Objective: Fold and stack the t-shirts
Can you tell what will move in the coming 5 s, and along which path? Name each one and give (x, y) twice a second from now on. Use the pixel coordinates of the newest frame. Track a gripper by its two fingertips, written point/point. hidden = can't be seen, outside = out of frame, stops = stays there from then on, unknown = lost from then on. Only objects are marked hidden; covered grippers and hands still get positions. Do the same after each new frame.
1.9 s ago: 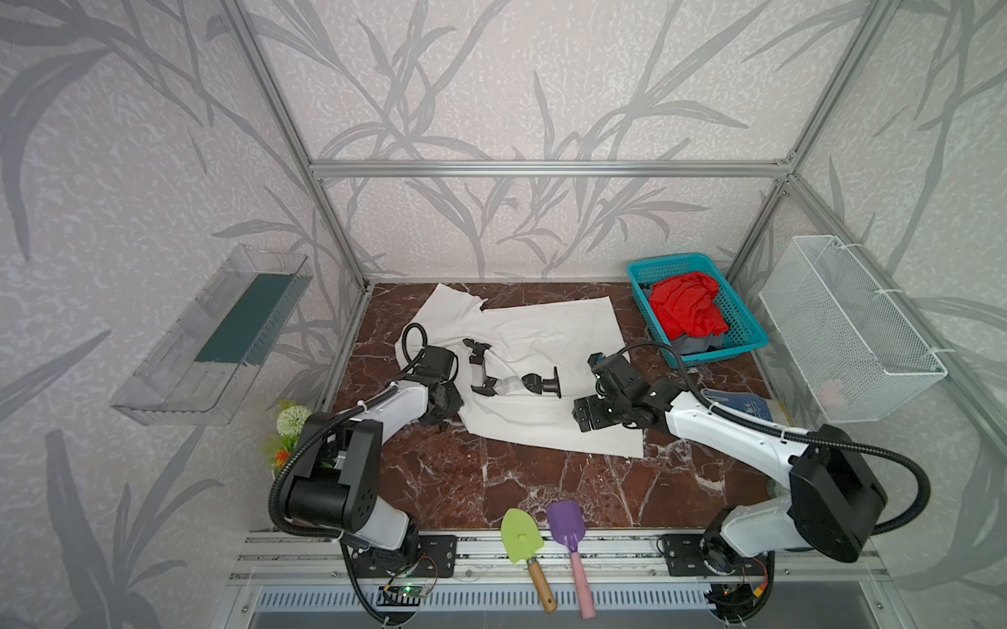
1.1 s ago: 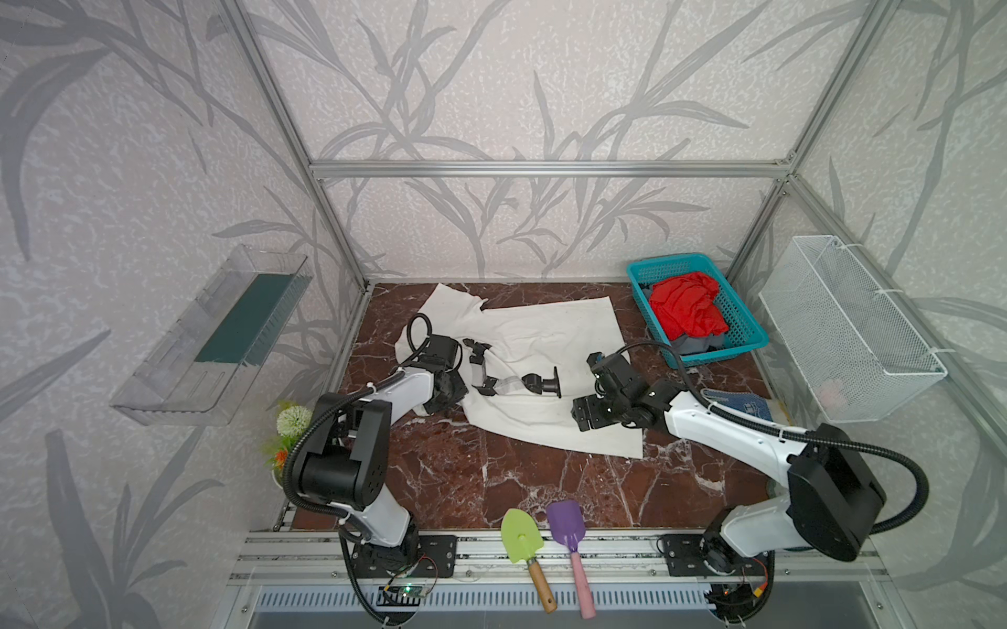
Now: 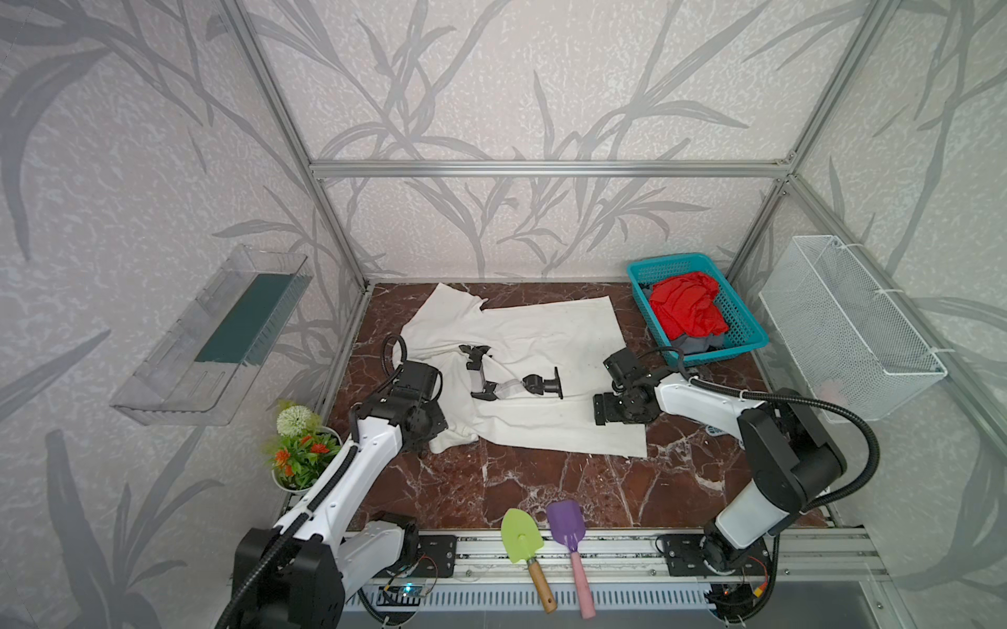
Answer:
robot's left gripper: (430, 427)/(430, 427) (446, 427)/(446, 427) (460, 401)/(469, 397) (436, 439)/(442, 436) (442, 441)/(451, 437) (451, 432)/(455, 430) (439, 433)/(439, 433) (414, 438)/(414, 438) (412, 445)/(412, 445) (414, 465)/(414, 465) (405, 485)/(418, 472)
robot's right gripper: (597, 416)/(630, 416) (611, 411)/(645, 413) (606, 411)/(641, 411) (604, 411)/(638, 410) (604, 411)/(638, 411) (604, 412)/(638, 411) (606, 412)/(641, 411) (636, 442)/(668, 449) (648, 446)/(665, 451) (655, 449)/(656, 450) (658, 438)/(667, 441)

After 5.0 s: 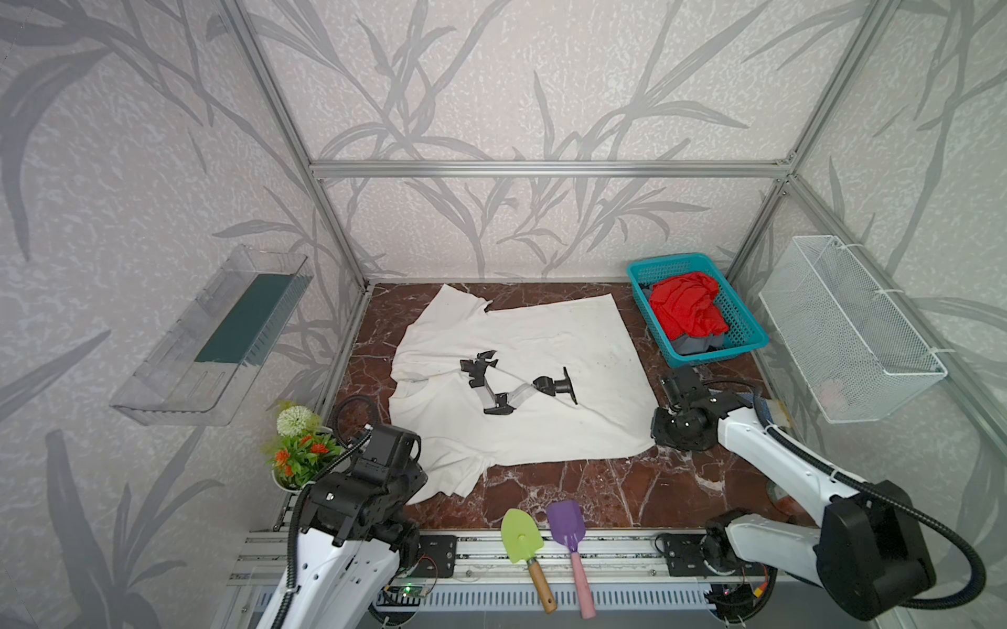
robot's left gripper: (405, 485)/(419, 472) (442, 479)/(457, 470) (468, 478)/(483, 474) (475, 482)/(488, 480) (476, 486)/(489, 484) (494, 496)/(507, 494) (472, 468)/(482, 464) (482, 494)/(495, 493) (484, 485)/(484, 485) (477, 467)/(492, 465) (441, 428)/(456, 422)
robot's right gripper: (656, 436)/(667, 439) (623, 418)/(644, 421) (612, 419)/(633, 422) (610, 421)/(630, 424) (607, 417)/(627, 420) stops

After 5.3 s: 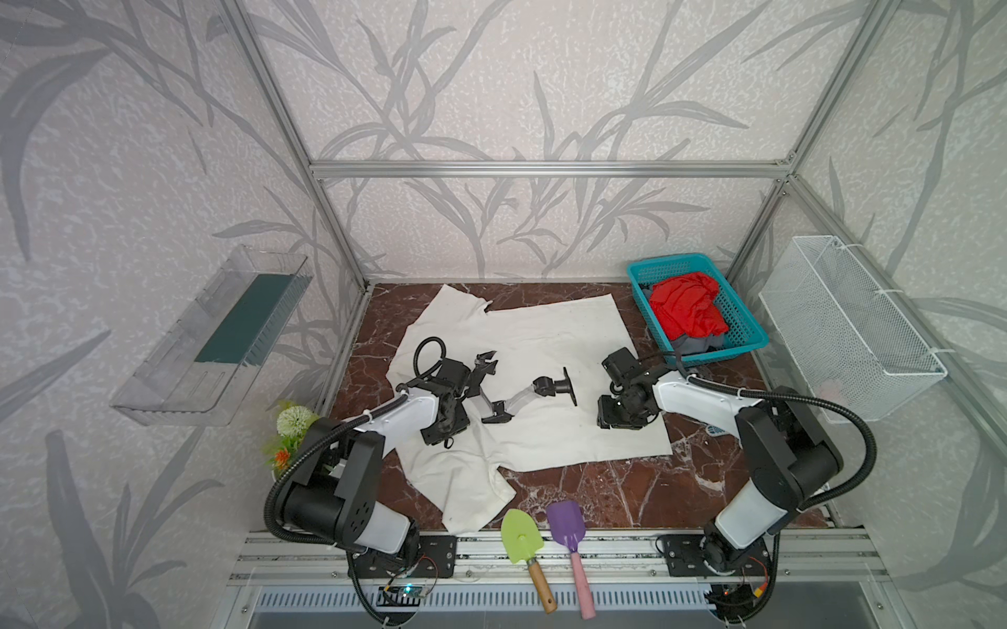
robot's left gripper: (443, 431)/(457, 424) (426, 447)/(439, 438) (432, 364)/(447, 357) (437, 379)/(450, 372) (424, 411)/(437, 402) (421, 349)/(439, 340) (435, 314)/(450, 308) (435, 313)/(447, 307) (438, 313)/(441, 312) (435, 317)/(435, 317) (433, 317)/(443, 312)
robot's right gripper: (598, 423)/(617, 425) (610, 436)/(629, 439) (591, 375)/(610, 375) (586, 395)/(604, 396) (585, 416)/(603, 416) (588, 386)/(608, 385) (589, 364)/(625, 365) (593, 334)/(626, 337) stops

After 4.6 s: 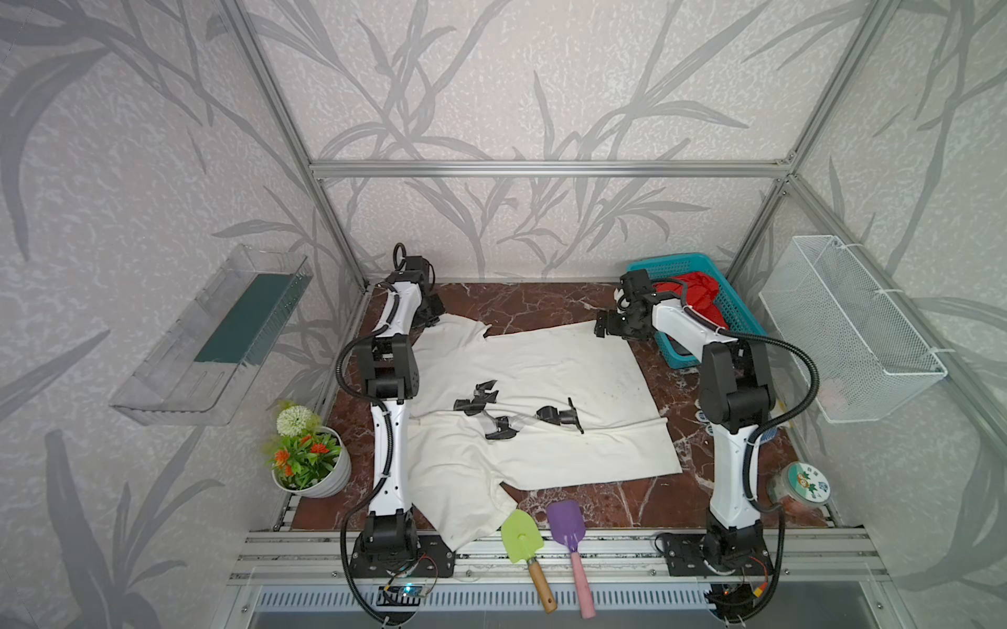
robot's left gripper: (433, 319)/(435, 319) (433, 313)/(444, 307) (434, 308)/(446, 302) (431, 321)/(436, 319) (426, 334)/(426, 334) (419, 346)/(419, 346) (420, 342)/(424, 341) (413, 321)/(424, 317) (412, 333)/(425, 329) (421, 331)/(421, 331) (421, 328)/(421, 328)
robot's right gripper: (594, 331)/(624, 335) (594, 332)/(624, 336) (593, 333)/(623, 337) (593, 334)/(622, 338) (594, 334)/(623, 338) (597, 321)/(618, 324) (601, 319)/(617, 321) (608, 322)/(610, 322) (606, 323)/(610, 324) (602, 317)/(622, 319) (608, 311)/(625, 312)

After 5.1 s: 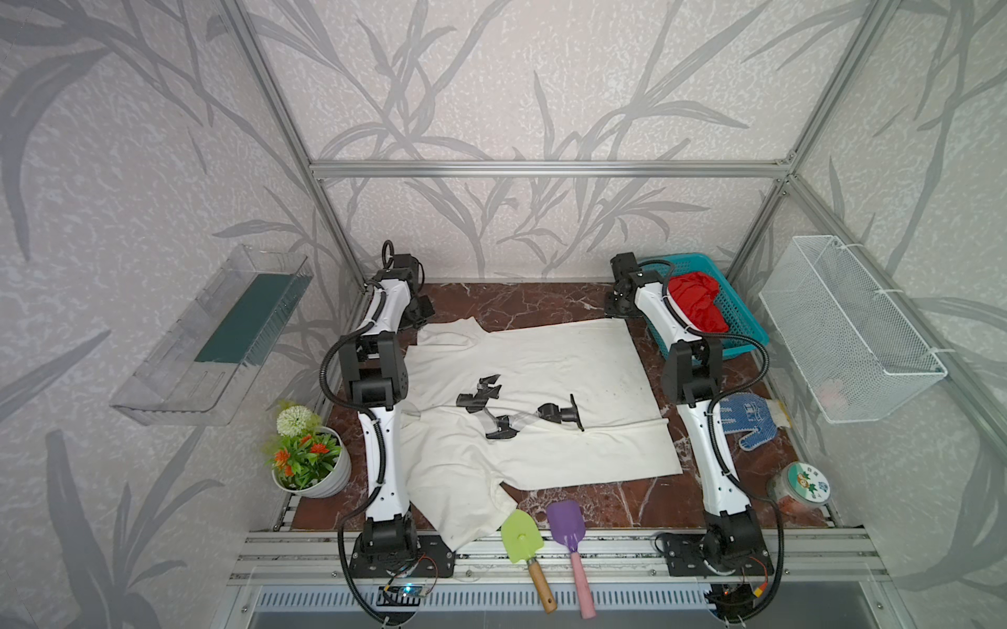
robot's left gripper: (420, 322)/(420, 322) (413, 318)/(413, 318) (405, 314)/(405, 314) (399, 271)/(399, 271) (399, 319)/(399, 319) (398, 367)/(398, 367) (400, 413)/(408, 406) (443, 376)/(455, 370) (461, 373)/(474, 369) (477, 391)/(484, 389) (473, 384)/(483, 382)
robot's right gripper: (609, 313)/(625, 314) (613, 320)/(621, 321) (611, 319)/(612, 319) (614, 289)/(615, 290) (618, 313)/(619, 314) (625, 328)/(626, 329) (631, 344)/(644, 346) (604, 330)/(617, 331) (602, 344)/(614, 345) stops

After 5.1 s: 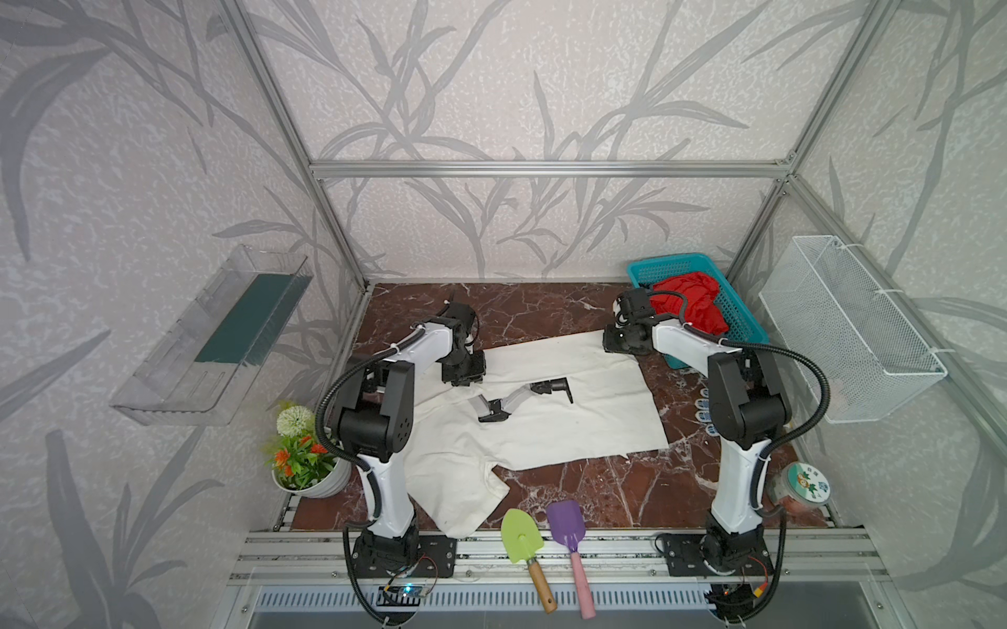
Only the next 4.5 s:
white printed t-shirt: (510, 417) (510, 417) (510, 417) (510, 417) (510, 417) (510, 417) (507, 408) (504, 394) stops
robot's left gripper: (473, 381)/(484, 378) (473, 367)/(483, 364) (471, 383)/(480, 381) (483, 414)/(492, 411) (413, 358)/(424, 353) (402, 366)/(413, 360) (401, 352)/(411, 347) (404, 320)/(413, 314) (428, 358)/(440, 353) (436, 478)/(449, 471)
robot's right gripper: (603, 343)/(615, 344) (603, 344)/(615, 345) (602, 346)/(614, 347) (603, 346)/(615, 347) (602, 340)/(614, 341) (600, 344)/(612, 346) (606, 336)/(617, 338) (603, 313)/(615, 314) (616, 350)/(629, 352) (633, 423)/(648, 425)

